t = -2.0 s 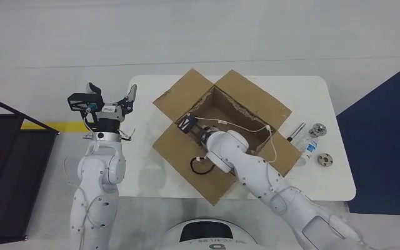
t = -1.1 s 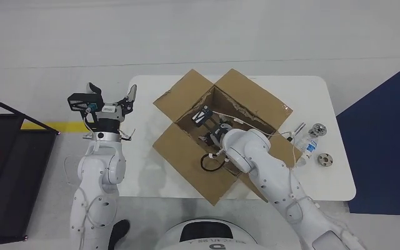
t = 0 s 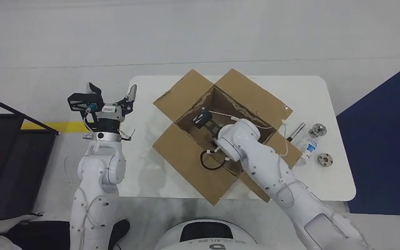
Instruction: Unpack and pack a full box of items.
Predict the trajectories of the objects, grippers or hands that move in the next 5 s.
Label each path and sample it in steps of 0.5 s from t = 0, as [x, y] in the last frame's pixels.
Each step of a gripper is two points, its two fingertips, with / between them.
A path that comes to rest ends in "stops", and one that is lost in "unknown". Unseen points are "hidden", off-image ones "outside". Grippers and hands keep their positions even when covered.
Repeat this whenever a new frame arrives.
roll of yellowish tape: hidden hidden hidden hidden hidden hidden hidden hidden [216, 124] [227, 108] [271, 117]
robot's right gripper: [212, 140]/[222, 130] [212, 149]/[223, 138] [220, 136]/[222, 135] [224, 133]/[225, 132] [213, 148]/[234, 128] [214, 159]/[231, 134] [214, 149]/[223, 137] [214, 138]/[215, 136] [217, 131]/[218, 130] [236, 111]/[238, 110] [257, 113]/[259, 112]

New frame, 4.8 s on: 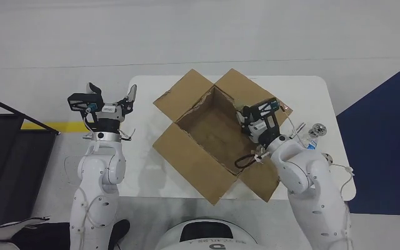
roll of yellowish tape: [239, 107] [318, 131] [320, 149] [320, 163] [314, 165] [311, 164] stops
robot's right gripper: [236, 112]/[238, 111] [311, 136]/[312, 136] [321, 163]/[323, 163] [314, 170]/[315, 170] [310, 170]/[312, 170] [309, 170]/[311, 170] [307, 169]/[313, 169] [305, 168]/[316, 169] [300, 168]/[326, 171] [299, 168]/[327, 172] [302, 175]/[322, 175]

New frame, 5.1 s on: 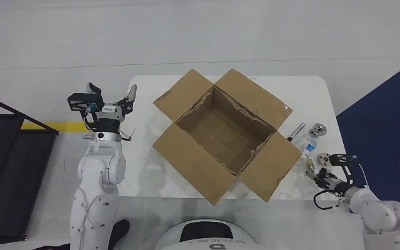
roll of yellowish tape: [311, 166] [310, 165] [309, 162] [308, 162] [308, 162] [308, 161] [307, 160] [308, 160] [314, 161] [319, 163] [320, 159]
robot's right gripper: [304, 173]/[319, 173] [297, 168]/[321, 167] [300, 166]/[308, 166] [311, 171]/[312, 171] [299, 165]/[311, 166] [297, 161]/[309, 163] [299, 163]/[311, 165] [302, 162]/[312, 164] [311, 166]/[313, 167] [315, 169]/[317, 169] [317, 168]/[319, 167]

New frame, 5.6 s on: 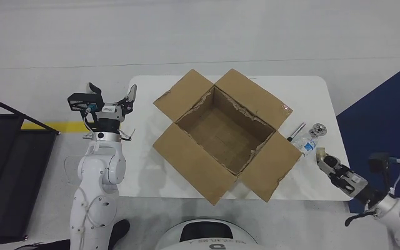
cardboard box: [225, 131] [225, 131] [225, 131] [225, 131] [225, 131] [225, 131] [223, 131] [219, 130] [207, 128] stops
roll of yellowish tape: [321, 155] [264, 141] [231, 143] [230, 148] [237, 152] [239, 152] [239, 152] [237, 151] [228, 144] stops
robot's right gripper: [318, 161]/[319, 160] [264, 149]/[266, 147] [226, 144]/[229, 142] [222, 140]/[259, 125] [263, 129]/[299, 132] [248, 129]/[283, 128] [263, 110]/[291, 123] [249, 102]/[275, 113] [231, 91]/[261, 98] [295, 101]/[310, 121] [294, 104]/[309, 124]

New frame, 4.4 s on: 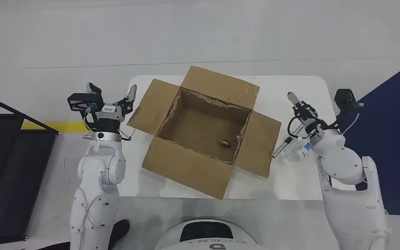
metal disc with large holes: hidden hidden hidden hidden [325, 160] [325, 160] [325, 160] [325, 160] [325, 159] [330, 155] [327, 145]
robot's right gripper: [287, 92]/[304, 110] [294, 104]/[309, 124] [294, 104]/[309, 124] [294, 104]/[309, 124] [298, 103]/[312, 124] [350, 129]/[346, 152] [344, 150]/[341, 163] [335, 158]/[333, 169] [327, 154]/[326, 166] [329, 158]/[329, 159] [338, 147]/[338, 147]

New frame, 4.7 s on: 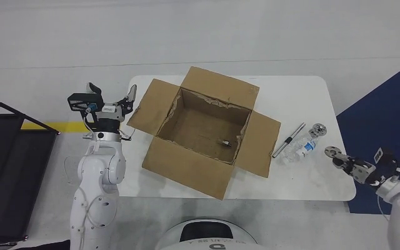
metal disc with large holes: [333, 152] [324, 140] [314, 127] [238, 137] [225, 129] stops
shiny perforated metal flange: [319, 130] [319, 130] [319, 130] [319, 130] [319, 130] [319, 130] [319, 130] [319, 130] [318, 130] [318, 126] [293, 125]
robot's right gripper: [335, 154]/[335, 154] [340, 146]/[340, 146] [316, 132]/[316, 132] [235, 142]/[235, 142] [221, 123]/[222, 123] [215, 123]/[227, 125] [278, 107]/[292, 118] [333, 111]/[340, 138] [315, 113]/[333, 135] [314, 122]/[324, 132] [293, 111]/[300, 118]

